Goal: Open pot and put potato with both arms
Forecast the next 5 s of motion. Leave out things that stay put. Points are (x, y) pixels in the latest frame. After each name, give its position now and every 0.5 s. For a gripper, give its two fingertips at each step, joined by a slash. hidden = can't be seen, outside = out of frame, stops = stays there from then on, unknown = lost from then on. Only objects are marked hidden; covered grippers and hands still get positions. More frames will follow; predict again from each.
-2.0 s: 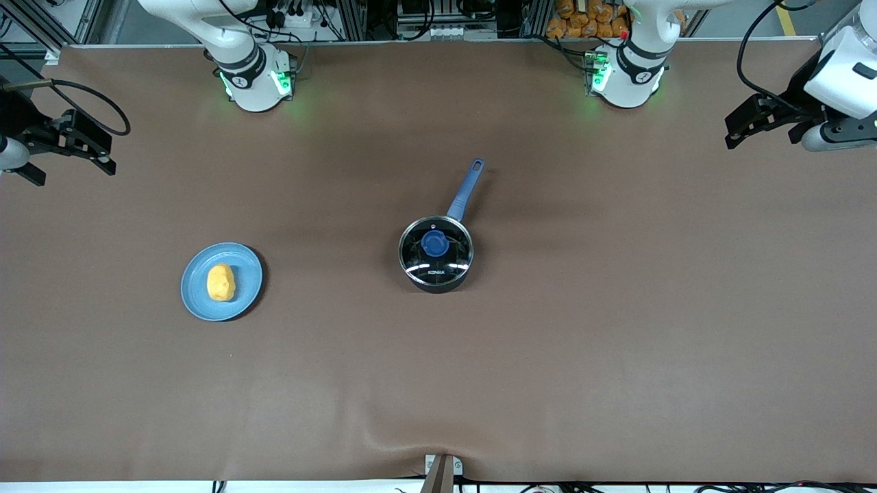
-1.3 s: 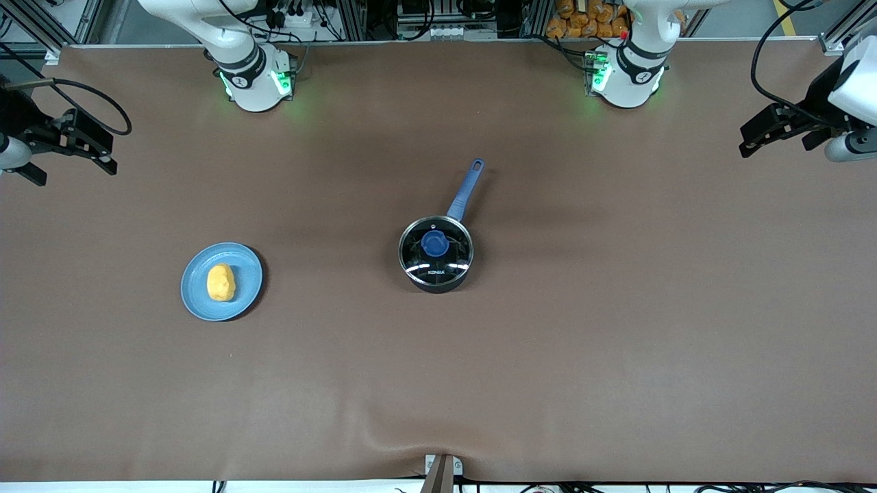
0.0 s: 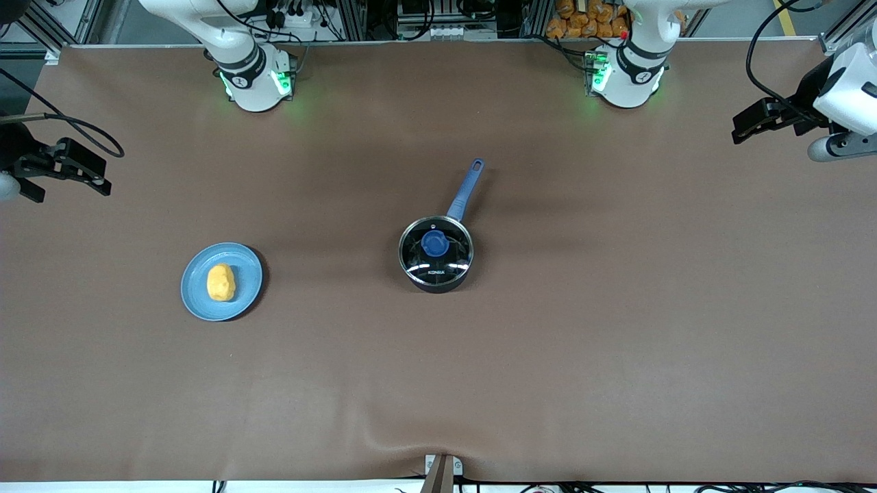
yellow potato: (221, 282) (221, 282) (221, 282) (221, 282) (221, 282) (221, 282) (221, 282) (221, 282) (220, 283) (213, 284) (181, 272)
robot's left gripper: (736, 140)/(792, 131) (742, 137)/(799, 128) (735, 133)/(795, 125) (677, 158)/(735, 158) (546, 211)/(596, 211) (444, 221)/(488, 211) (410, 235)/(448, 220) (410, 253)/(443, 233) (420, 263)/(451, 240) (413, 254)/(444, 233) (420, 258)/(450, 237)
robot's right gripper: (46, 197)/(107, 190) (50, 194)/(111, 189) (55, 199)/(115, 193) (62, 206)/(121, 200) (99, 234)/(151, 228) (148, 261)/(192, 256) (168, 282)/(208, 273) (187, 286)/(223, 278) (198, 286)/(233, 278) (207, 286)/(227, 281) (168, 269)/(192, 263)

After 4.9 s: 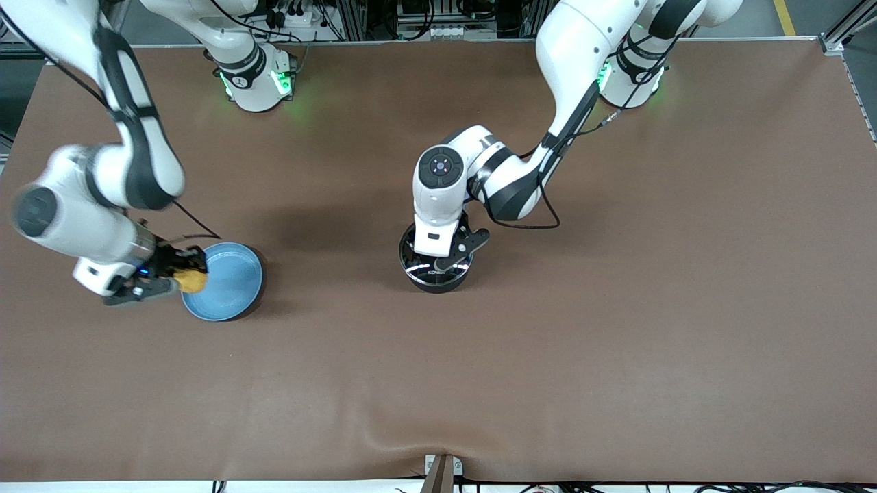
yellow potato: (190, 278) (141, 246) (114, 226) (105, 218) (141, 218) (237, 219) (345, 226) (412, 232) (434, 243) (436, 251) (436, 256)
glass lid with blue knob: (436, 251) (436, 251) (441, 248) (462, 245) (528, 249) (617, 256) (660, 254) (652, 258) (646, 264) stops
robot's left gripper: (419, 257)/(449, 236) (417, 258)/(447, 237) (425, 251)/(444, 238) (437, 242)/(455, 230) (508, 249)/(530, 240) (610, 251)/(632, 246) (653, 251)/(673, 250) (641, 254)/(660, 255) (639, 260)/(662, 261) (635, 260)/(672, 262) (664, 224)/(708, 226)
robot's right gripper: (180, 274)/(202, 269) (132, 243)/(158, 236) (99, 215)/(128, 208) (96, 216)/(126, 208) (125, 213)/(155, 209) (228, 207)/(258, 206) (329, 221)/(357, 220) (409, 224)/(433, 222) (423, 239)/(445, 238) (424, 249)/(445, 249) (426, 253)/(447, 253)

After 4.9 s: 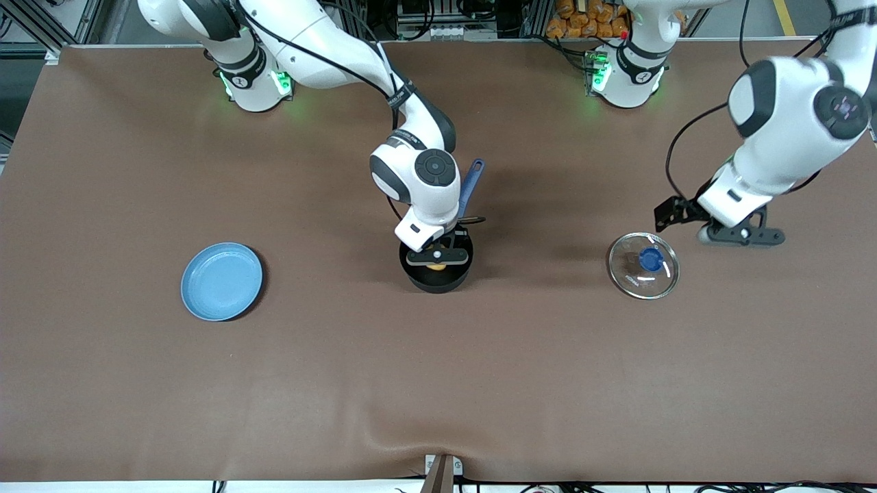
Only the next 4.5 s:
robot's left gripper: (659, 230)/(702, 233) (710, 198)/(758, 198) (745, 179)/(798, 179) (751, 175)/(809, 176) (740, 195)/(799, 194) (732, 181)/(792, 177) (747, 165)/(808, 161) (758, 162)/(820, 159) stops
robot's right gripper: (426, 253)/(447, 252) (424, 254)/(450, 254) (418, 258)/(445, 259) (374, 228)/(408, 229) (219, 184)/(264, 184) (114, 196)/(169, 197) (80, 200)/(134, 198) (55, 197)/(111, 194) (51, 171)/(108, 169) (50, 170)/(107, 167)

